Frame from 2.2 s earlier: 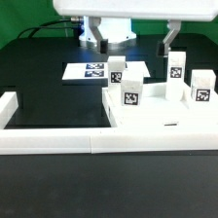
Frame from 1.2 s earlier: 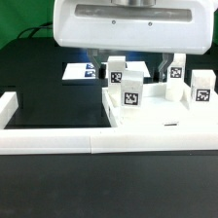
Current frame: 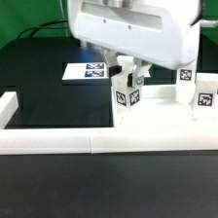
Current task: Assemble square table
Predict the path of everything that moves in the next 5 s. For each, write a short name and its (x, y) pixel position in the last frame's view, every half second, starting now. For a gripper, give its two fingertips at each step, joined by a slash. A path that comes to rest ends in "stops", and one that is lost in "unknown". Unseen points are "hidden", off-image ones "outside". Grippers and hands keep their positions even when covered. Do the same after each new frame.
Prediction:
white table leg with tags: (127, 96) (132, 97) (134, 98) (132, 98) stops
gripper: (118, 79)/(132, 85) (128, 81)/(131, 87) (133, 79)/(134, 88) (124, 78)/(150, 92) (107, 88)/(147, 93) (113, 89)/(158, 88) (109, 89)/(154, 87) (117, 90)/(146, 89) (118, 89)/(135, 90) (130, 87)/(132, 91) (135, 85)/(140, 93)

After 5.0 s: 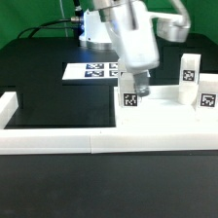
gripper: (135, 85)/(140, 93) (123, 88)/(155, 92) (108, 88)/(150, 87) (121, 87)/(138, 89) (128, 89)/(138, 95) (135, 88)/(135, 95) (121, 88)/(141, 95) (116, 93)/(158, 95) (126, 93)/(143, 95) (139, 91)/(142, 98) (139, 92)/(139, 101)

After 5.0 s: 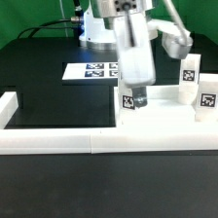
gripper: (139, 92)/(139, 101) (127, 92)/(153, 101) (121, 93)/(151, 98) (129, 93)/(142, 98) (135, 93)/(131, 99) (133, 91)/(137, 102) (122, 93)/(146, 100) (120, 95)/(143, 99) (131, 94)/(135, 100) (133, 94)/(128, 100) (129, 92)/(143, 102)

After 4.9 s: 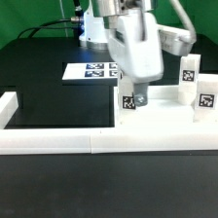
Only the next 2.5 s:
white table leg with tags: (130, 100) (130, 100) (130, 100) (127, 100) stops
gripper: (132, 93)/(138, 102) (119, 94)/(148, 101) (118, 95)/(151, 98) (119, 94)/(137, 98) (118, 94)/(136, 98) (113, 85)/(149, 91)

